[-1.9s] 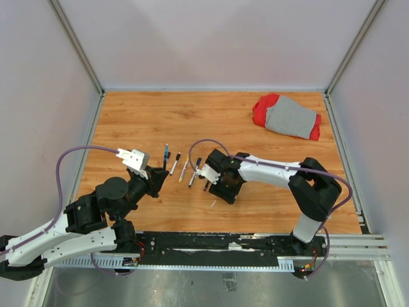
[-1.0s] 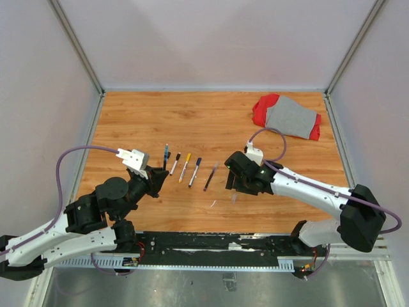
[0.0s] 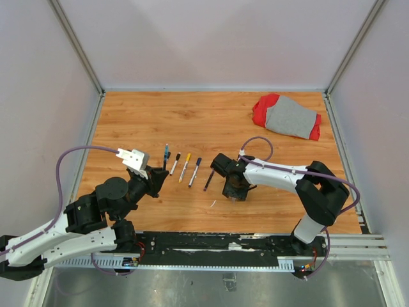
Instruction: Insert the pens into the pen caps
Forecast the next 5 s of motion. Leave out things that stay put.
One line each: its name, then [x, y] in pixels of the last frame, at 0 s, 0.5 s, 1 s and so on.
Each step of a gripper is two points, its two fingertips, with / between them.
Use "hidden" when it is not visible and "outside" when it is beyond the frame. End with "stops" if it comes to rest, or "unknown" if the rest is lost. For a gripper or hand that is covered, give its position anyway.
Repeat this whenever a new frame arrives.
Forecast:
light blue pen: [166, 158] [166, 158] [167, 159] [181, 162] [198, 166] [213, 171] [224, 177] [231, 179] stops
clear pen cap: [234, 198] [234, 198] [234, 198] hidden hidden hidden hidden [251, 157] [248, 157] [244, 157] [242, 158]
robot's left gripper: [167, 169]/[169, 170] [167, 169]/[169, 170] [168, 170]/[170, 171] [181, 173]/[183, 174] [196, 177]/[198, 178] [213, 184]/[215, 185] [223, 191]/[225, 192] [229, 191]/[231, 192] stops
robot's right gripper: [229, 196]/[238, 199] [231, 197]/[238, 199] [233, 197]/[235, 198] [235, 186]/[237, 186] [238, 173]/[240, 172] [242, 168]/[244, 168] [243, 166]/[244, 166] [251, 157]/[252, 157] [247, 154]/[248, 154] [241, 157]/[242, 157] [240, 159]/[241, 158]

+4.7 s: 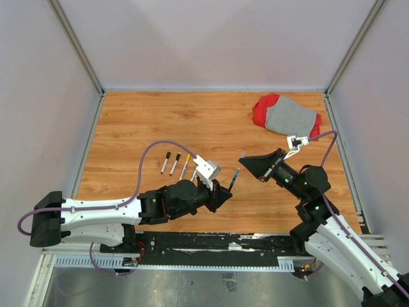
clear pen cap: [243, 157] [242, 158] [242, 159] [242, 161] [242, 162] [243, 160] [243, 160] [244, 160] [243, 161] [242, 163] [241, 165]
robot's right gripper: [241, 158]/[242, 157] [240, 160]/[241, 159] [240, 161]/[241, 160] [240, 163]/[241, 162] [241, 163]/[242, 162] [242, 160]/[243, 160] [243, 161]/[244, 160] [243, 160]/[244, 160] [242, 162]/[243, 162] [241, 165]/[241, 164] [240, 167]/[241, 167]

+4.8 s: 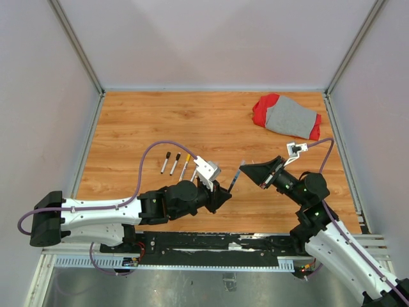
light blue pen: [233, 181] [233, 182] [231, 178] [231, 175] [231, 175] [232, 177] [231, 179] [228, 186] [226, 189] [224, 192] [223, 195]
robot's left gripper: [230, 193]/[232, 194] [230, 193]/[231, 195] [229, 191]/[231, 192] [229, 187]/[231, 188] [230, 187]/[231, 188] [230, 188]/[232, 189] [230, 190]/[231, 191] [227, 196]/[228, 198] [225, 199]/[226, 200] [222, 203]/[224, 204] [221, 204]/[222, 205]
robot's right gripper: [240, 166]/[241, 166] [238, 169]/[239, 169] [237, 169]/[239, 167] [243, 166]/[251, 161] [237, 153]/[245, 151] [230, 155]/[235, 153] [231, 157]/[232, 157] [226, 167]/[228, 166] [222, 171]/[223, 170] [221, 176]/[222, 175] [220, 178]/[221, 177]

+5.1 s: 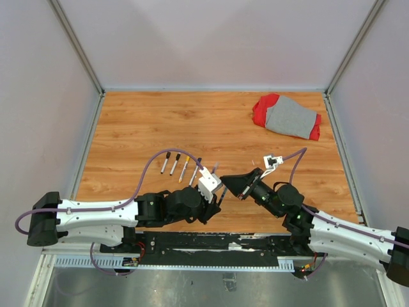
light blue pen: [222, 196] [222, 198] [222, 199] [225, 198] [231, 191] [234, 182] [236, 179] [236, 181] [236, 182] [237, 184] [232, 187]
robot's left gripper: [220, 205]/[221, 206] [220, 207]/[221, 208] [218, 206]/[219, 208] [219, 204]/[220, 206] [231, 197]/[232, 199] [234, 189]/[236, 190] [235, 191]/[237, 192] [234, 192]/[236, 193] [235, 193]/[237, 194] [236, 193]/[237, 194] [231, 196]/[233, 197]
robot's right gripper: [219, 180]/[221, 179] [221, 183]/[222, 182] [222, 184]/[224, 184] [227, 184]/[229, 184] [234, 174]/[236, 173] [235, 168]/[246, 163] [246, 154]/[263, 149] [244, 155]/[259, 150] [235, 165]/[245, 161] [236, 167]/[238, 166] [231, 174]/[233, 173]

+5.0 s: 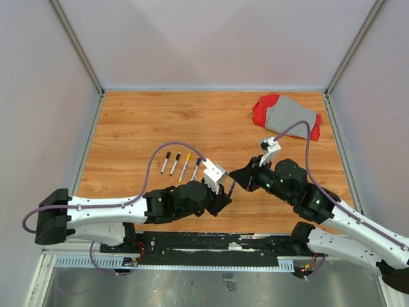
light blue pen: [232, 187] [227, 192] [225, 194] [225, 192] [225, 187] [225, 183] [223, 179] hidden hidden [221, 183] [221, 183]
robot's left gripper: [231, 196]/[232, 198] [223, 201]/[224, 202] [222, 202]/[224, 204] [224, 202]/[225, 203] [228, 196]/[229, 197] [223, 195]/[225, 196] [217, 192]/[218, 193] [218, 184]/[220, 184] [215, 184]/[217, 185] [215, 187]/[217, 188] [216, 187]/[219, 188]
robot's right gripper: [230, 174]/[232, 173] [225, 179]/[226, 179] [224, 181]/[225, 181] [226, 179]/[228, 179] [228, 177]/[237, 173] [245, 177]/[262, 170] [260, 168]/[282, 166] [263, 174]/[286, 174] [266, 179]/[289, 179] stops

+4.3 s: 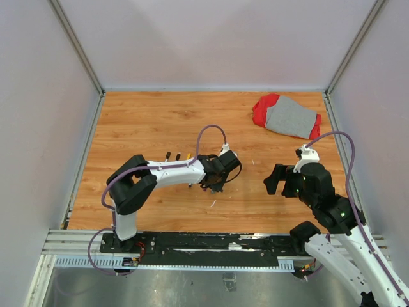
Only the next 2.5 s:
robot's left gripper: [215, 187]/[217, 188] [215, 186]/[219, 188] [217, 188]/[219, 188] [217, 187]/[221, 189] [213, 164]/[225, 169] [167, 157]/[189, 161]

